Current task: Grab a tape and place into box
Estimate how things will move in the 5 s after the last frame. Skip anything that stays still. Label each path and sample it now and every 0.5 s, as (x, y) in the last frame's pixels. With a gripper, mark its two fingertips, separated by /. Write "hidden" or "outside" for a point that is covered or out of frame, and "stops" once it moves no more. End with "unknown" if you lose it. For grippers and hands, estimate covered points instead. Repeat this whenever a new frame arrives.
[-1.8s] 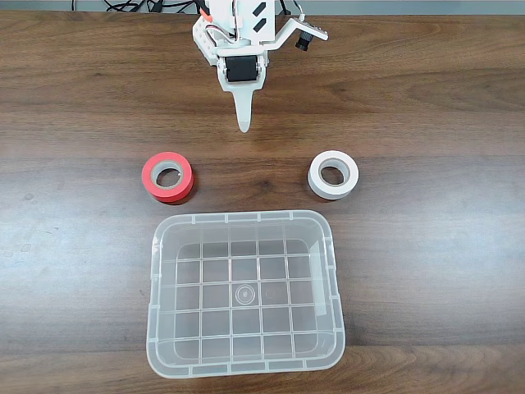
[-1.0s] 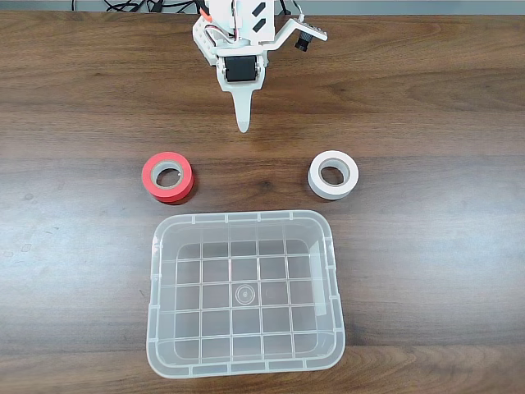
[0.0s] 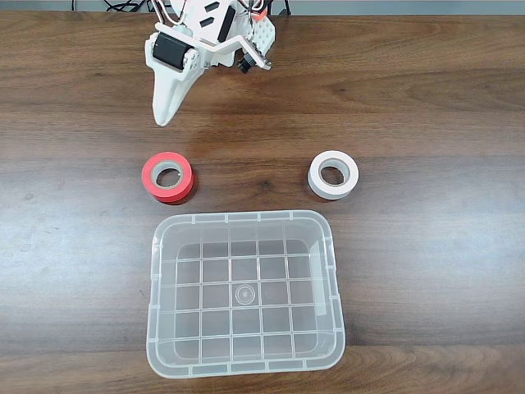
red tape roll: (167, 177) (167, 177) (167, 177) (167, 177) (167, 177) (167, 177) (167, 177) (169, 174) (180, 160) (191, 145) (210, 171)
gripper: (159, 128)/(159, 128) (130, 109)/(130, 109) (167, 110)/(167, 110) (151, 119)/(151, 119) (158, 145)/(158, 145) (165, 147)/(161, 165) (168, 156)/(165, 178) (170, 160)/(169, 168) (167, 158)/(167, 162) (174, 129)/(174, 133) (202, 157)/(203, 161)

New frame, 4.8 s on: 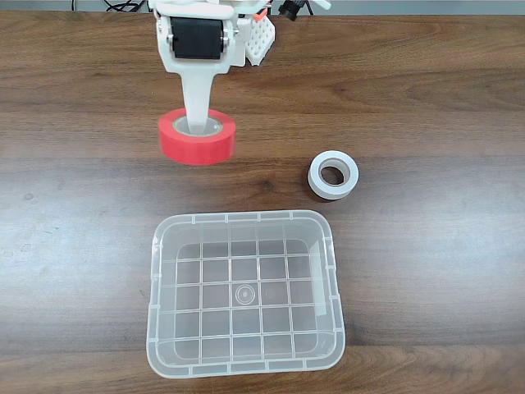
red tape roll: (197, 136) (229, 223) (249, 284) (244, 301) (235, 308) stops
gripper: (192, 130)/(193, 134) (228, 216)/(229, 221) (243, 264)/(245, 270) (243, 272)/(247, 285) (243, 273)/(247, 286) (251, 245)/(252, 248) (298, 100)/(298, 100) (269, 7)/(269, 7) (244, 108)/(244, 108) (242, 124)/(242, 124) (237, 132)/(237, 132)

